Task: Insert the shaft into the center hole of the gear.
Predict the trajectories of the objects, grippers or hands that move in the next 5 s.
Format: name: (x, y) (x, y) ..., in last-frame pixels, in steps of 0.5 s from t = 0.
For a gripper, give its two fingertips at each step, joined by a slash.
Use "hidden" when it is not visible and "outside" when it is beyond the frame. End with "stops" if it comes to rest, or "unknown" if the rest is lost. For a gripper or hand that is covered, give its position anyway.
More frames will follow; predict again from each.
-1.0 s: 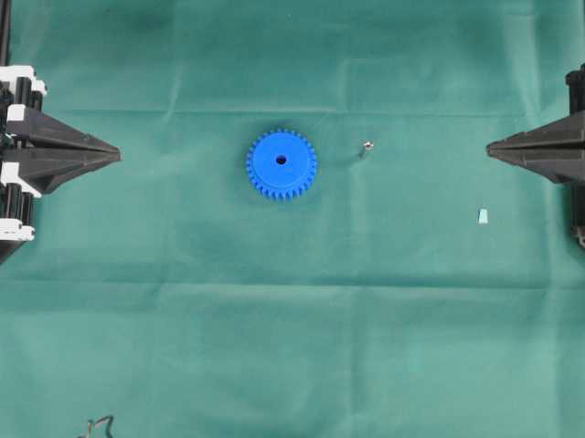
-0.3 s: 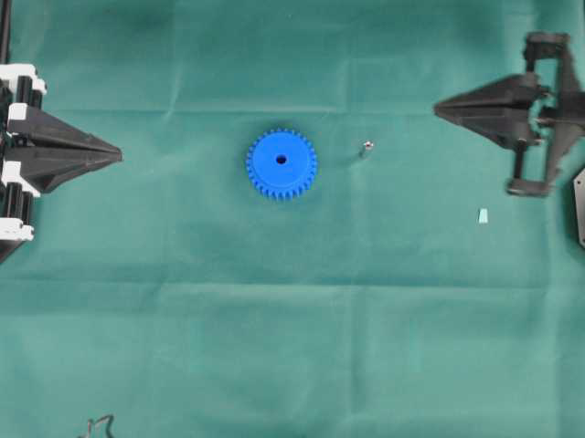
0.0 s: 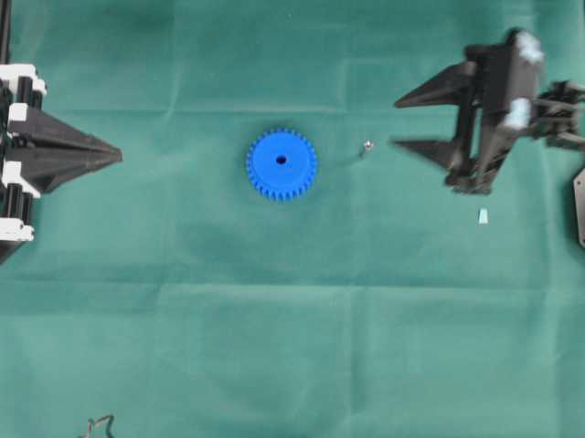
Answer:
small metal shaft: (366, 149) (366, 149) (366, 149) (365, 145) (361, 128) (348, 127) (286, 142) (282, 151) (278, 147) (275, 147) (272, 145)
right gripper: (395, 105)/(390, 142) (370, 119)/(363, 161) (368, 126)/(364, 157) (365, 134)/(364, 145) (363, 117)/(362, 129) (350, 116)/(349, 129) (287, 131)/(287, 143) (282, 143)/(281, 154) (278, 139)/(277, 150) (275, 138)/(274, 150) (271, 136)/(271, 148)

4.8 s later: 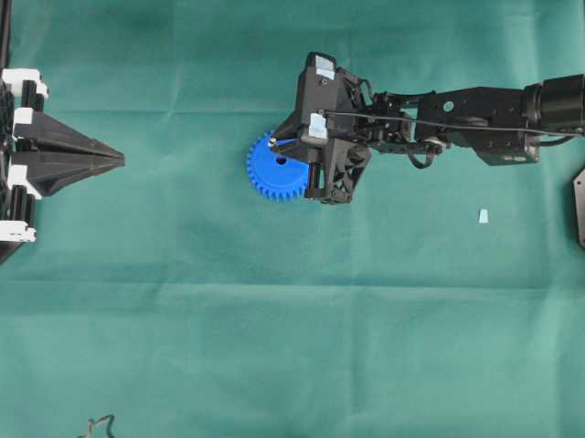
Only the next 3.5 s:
small metal shaft: (272, 146) (271, 143) (278, 151) (282, 156) stops
right gripper: (271, 137)/(271, 149) (270, 134)/(270, 147) (277, 144)/(276, 155) (281, 149)/(280, 160) (281, 150)/(280, 161) (282, 150)/(278, 177) (283, 145)/(278, 189) (295, 99)/(291, 156)

